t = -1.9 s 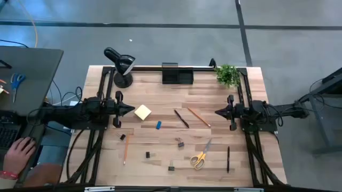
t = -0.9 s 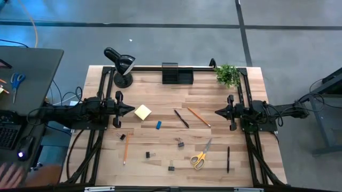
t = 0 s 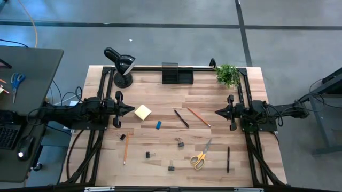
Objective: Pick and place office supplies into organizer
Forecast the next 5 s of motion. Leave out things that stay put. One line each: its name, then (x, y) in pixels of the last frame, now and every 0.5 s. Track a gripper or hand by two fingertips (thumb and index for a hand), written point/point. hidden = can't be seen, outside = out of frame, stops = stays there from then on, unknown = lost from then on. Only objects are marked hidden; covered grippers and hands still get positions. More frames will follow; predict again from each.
robot's left gripper: (135, 108)/(135, 108) (135, 108)/(135, 108) (135, 108)/(135, 108) (133, 106)/(133, 106) (132, 105)/(132, 105) (130, 111)/(130, 111) (126, 111)/(126, 111) (120, 97)/(120, 97) (138, 101)/(138, 101) (143, 107)/(143, 107) (143, 107)/(143, 107)
robot's right gripper: (215, 112)/(215, 112) (215, 112)/(215, 112) (215, 112)/(215, 112) (215, 112)/(215, 112) (215, 112)/(215, 112) (215, 112)/(215, 112) (215, 111)/(215, 111) (216, 110)/(216, 110) (216, 102)/(216, 101) (204, 106)/(206, 101) (202, 119)/(204, 116)

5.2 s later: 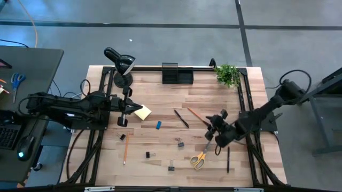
orange pencil: (199, 117) (199, 117) (198, 117) (198, 118) (197, 117) (192, 107) (184, 86) (178, 70) (177, 64) stops
human hand: outside outside outside outside outside outside outside outside (209, 191)/(212, 187) (207, 190)/(210, 183) (205, 189)/(207, 181)
robot's right gripper: (203, 121)/(205, 118) (205, 123)/(208, 120) (206, 125)/(209, 122) (207, 124)/(207, 124) (205, 125)/(205, 124) (201, 113)/(202, 112) (193, 90)/(193, 89) (189, 72)/(189, 71) (189, 66)/(189, 65) (188, 66)/(188, 65) (186, 67)/(186, 67)

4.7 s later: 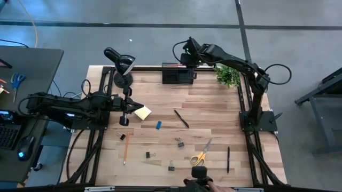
robot's right gripper: (187, 66)/(187, 66) (186, 67)/(186, 67) (186, 67)/(186, 66) (186, 67)/(186, 66) (185, 68)/(185, 65) (191, 78)/(191, 76) (185, 72)/(186, 69) (183, 69)/(184, 67) (184, 66)/(184, 65) (181, 67)/(182, 67) (183, 74)/(184, 73)

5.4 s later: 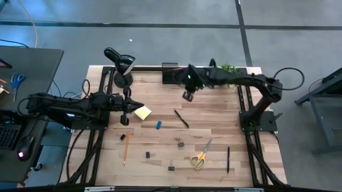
black pen: (182, 119) (182, 119) (182, 119) (182, 118) (183, 118) (183, 118) (181, 117) (179, 109) (176, 88) (174, 69) (172, 66)
robot's right gripper: (185, 90)/(185, 89) (183, 114)/(184, 112) (184, 123)/(185, 121) (184, 126)/(185, 125) (185, 126)/(186, 125) (189, 123)/(191, 120) (189, 122)/(189, 121) (186, 118)/(186, 118) (186, 90)/(186, 89) (189, 69)/(189, 68) (184, 66)/(184, 65)

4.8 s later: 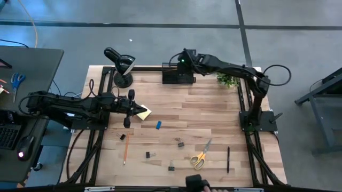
human hand: (203, 191)/(206, 186) (194, 188)/(196, 177) (189, 187)/(191, 175) (190, 191)/(192, 182) outside outside outside outside outside outside outside
robot's left gripper: (147, 110)/(147, 110) (147, 110)/(147, 110) (147, 110)/(147, 110) (147, 110)/(147, 110) (147, 111)/(147, 111) (145, 110)/(145, 110) (143, 112)/(143, 112) (144, 107)/(144, 107) (143, 105)/(146, 111) (143, 104)/(146, 110) (139, 106)/(142, 110)
robot's right gripper: (186, 67)/(186, 66) (181, 66)/(181, 65) (180, 67)/(180, 66) (178, 69)/(178, 65) (178, 79)/(179, 76) (171, 87)/(172, 85) (177, 97)/(178, 96) (183, 118)/(184, 117) (182, 115)/(182, 113) stops

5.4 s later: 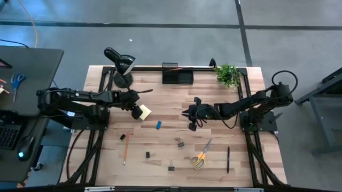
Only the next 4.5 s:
yellow sticky note pad: (143, 112) (143, 112) (146, 112) (151, 116) (153, 117) (154, 117) stops
robot's left gripper: (136, 105)/(140, 109) (137, 108)/(140, 113) (141, 110)/(144, 114) (145, 114)/(147, 119) (147, 115)/(149, 120) (148, 115)/(150, 119) (149, 114)/(151, 118) (151, 114)/(153, 119) stops
robot's right gripper: (182, 114)/(182, 113) (181, 114)/(181, 113) (177, 117)/(178, 116) (174, 118)/(175, 116) (167, 122)/(167, 119) (162, 119)/(162, 116) (162, 120)/(161, 117) stops

